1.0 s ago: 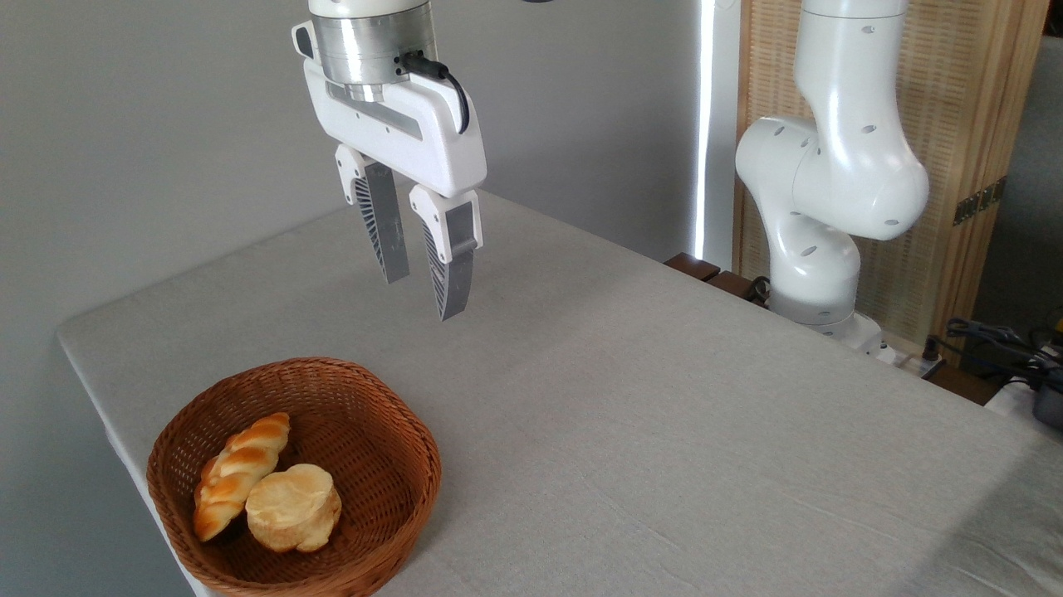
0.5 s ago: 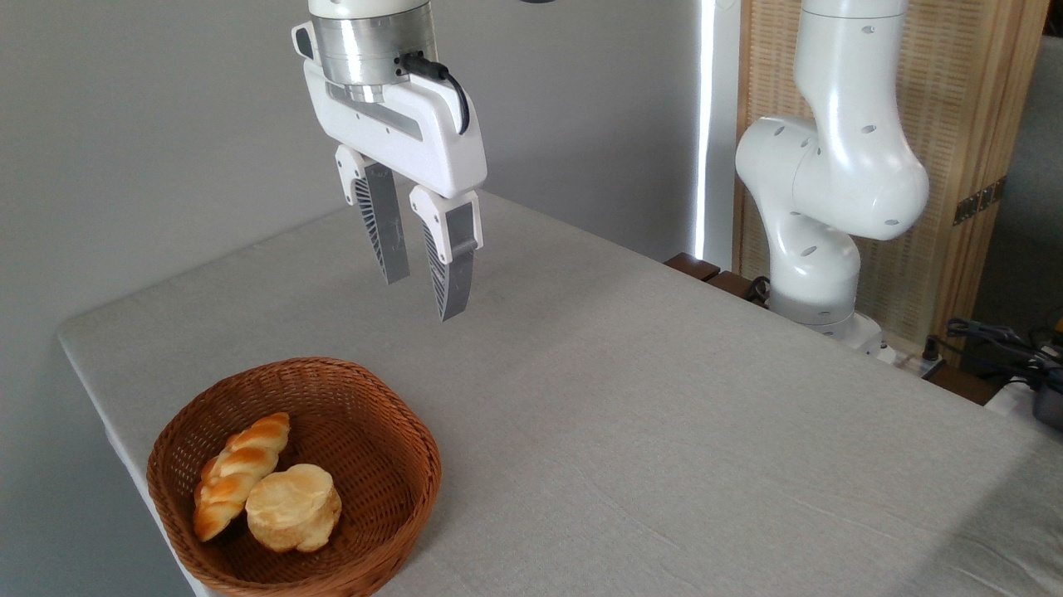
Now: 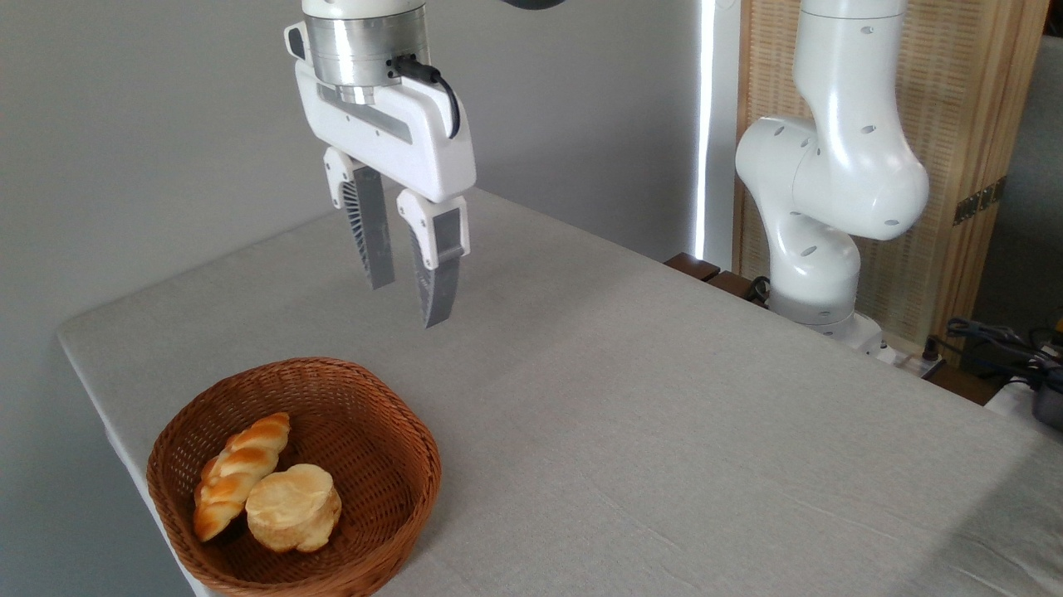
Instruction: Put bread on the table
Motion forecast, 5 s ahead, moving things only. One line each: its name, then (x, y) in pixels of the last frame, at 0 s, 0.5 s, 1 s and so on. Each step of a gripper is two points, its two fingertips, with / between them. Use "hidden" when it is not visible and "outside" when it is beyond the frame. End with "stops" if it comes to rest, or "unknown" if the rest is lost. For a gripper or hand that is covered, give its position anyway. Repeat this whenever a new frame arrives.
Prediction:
round pale bread roll: (294, 507) (294, 507) (295, 505) (295, 501) (295, 499) (294, 496) (355, 392) (412, 331) (430, 341) (433, 353) (432, 352)
robot gripper: (382, 285)/(437, 323) (330, 360)/(360, 411) (321, 435)/(320, 495) (307, 465)/(299, 525) (302, 467)/(294, 518) (297, 469)/(290, 512) (344, 371)/(361, 404) (393, 312)/(423, 340) (408, 321)/(440, 351) (387, 318)/(425, 350) (365, 293)/(413, 328)

